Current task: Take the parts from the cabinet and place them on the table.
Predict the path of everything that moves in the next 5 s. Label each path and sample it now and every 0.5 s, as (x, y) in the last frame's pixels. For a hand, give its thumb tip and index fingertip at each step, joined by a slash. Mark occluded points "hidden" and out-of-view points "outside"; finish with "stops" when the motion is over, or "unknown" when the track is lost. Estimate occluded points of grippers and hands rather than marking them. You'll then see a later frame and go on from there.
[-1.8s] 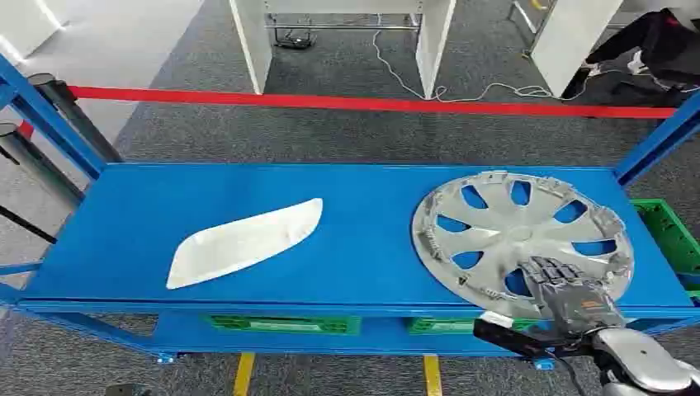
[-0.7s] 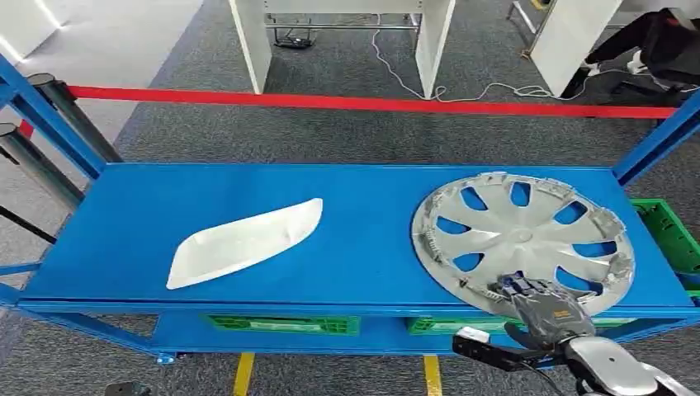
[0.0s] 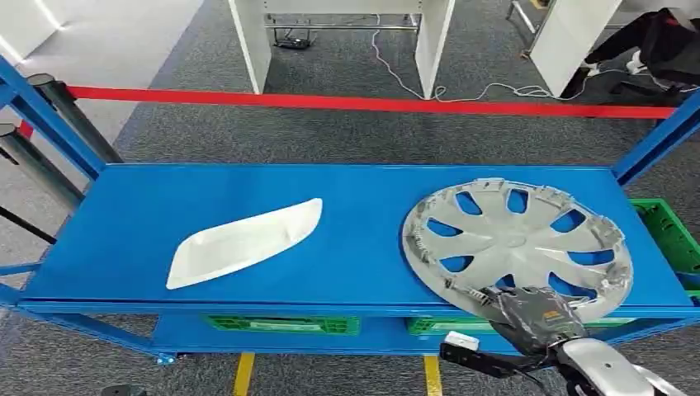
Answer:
grey wheel cover: (516, 252) (474, 272) (432, 292) (395, 311) (352, 334) (287, 364) (273, 359) (279, 355) (283, 359) (260, 352) (239, 345)
white curved plastic part: (244, 243) (243, 243) (241, 243) (241, 241) (237, 239) (219, 237) (246, 213) (260, 188) (303, 161) (376, 145) (452, 145)
right robot hand: (490, 313)/(479, 293) (486, 322)/(466, 293) (483, 330)/(453, 293) (498, 342)/(481, 304) (512, 355)/(512, 320) (470, 361)/(454, 323) (448, 356)/(431, 318) (455, 358)/(439, 317) (458, 360)/(441, 318) (428, 344)/(408, 298) (405, 330)/(381, 282)

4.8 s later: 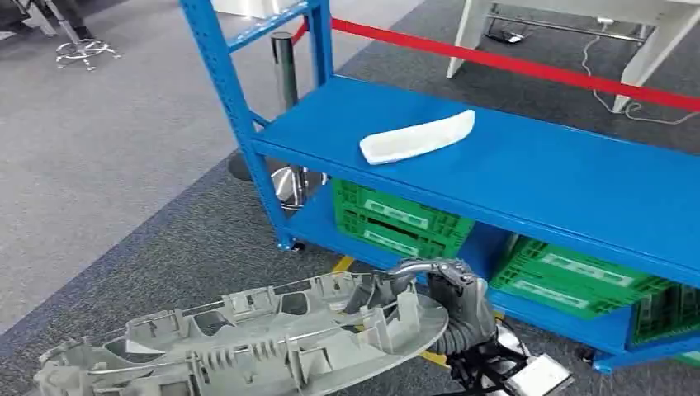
grey wheel cover: (243, 345) (234, 347) (226, 349) (235, 351) (270, 353) (296, 355) (300, 356) (297, 356) (296, 354) (291, 352) (284, 350)
white curved plastic part: (418, 138) (503, 157) (588, 176) (639, 187) hidden hidden hidden hidden hidden hidden hidden
right robot hand: (407, 330)/(384, 282) (401, 330)/(378, 282) (395, 330)/(371, 282) (406, 336)/(384, 288) (444, 350)/(426, 303) (467, 360)/(452, 312) (465, 359)/(449, 311) (459, 356)/(442, 308) (459, 353)/(441, 306) (451, 348)/(431, 303) (445, 344)/(425, 301)

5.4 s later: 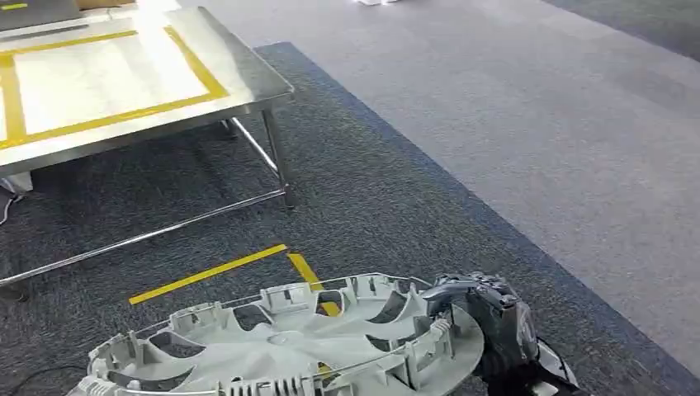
grey wheel cover: (279, 348) (277, 347) (275, 346) (273, 345) (274, 345) (274, 345) (276, 345) (280, 343) (276, 340) (273, 322) (271, 305)
right robot hand: (440, 341)/(421, 299) (437, 341)/(418, 298) (434, 340)/(415, 297) (431, 339)/(411, 296) (431, 339)/(411, 296) (431, 339)/(411, 296) (432, 339)/(413, 296) (438, 339)/(418, 296) (434, 335)/(415, 291) (434, 316)/(416, 269) (433, 296)/(418, 247)

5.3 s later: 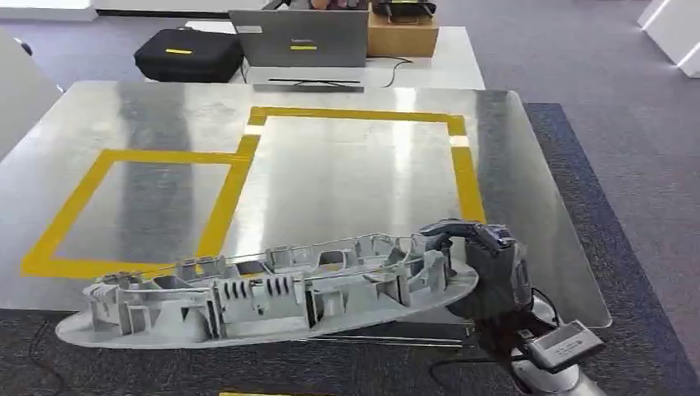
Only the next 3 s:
grey wheel cover: (269, 294) (270, 277) (272, 260) (278, 248) (286, 241) (300, 217) (305, 201)
right robot hand: (433, 284)/(419, 234) (401, 280)/(383, 238) (368, 275)/(347, 241) (356, 272)/(334, 242) (356, 270)/(336, 241) (350, 247)/(334, 222) (342, 234)/(329, 207)

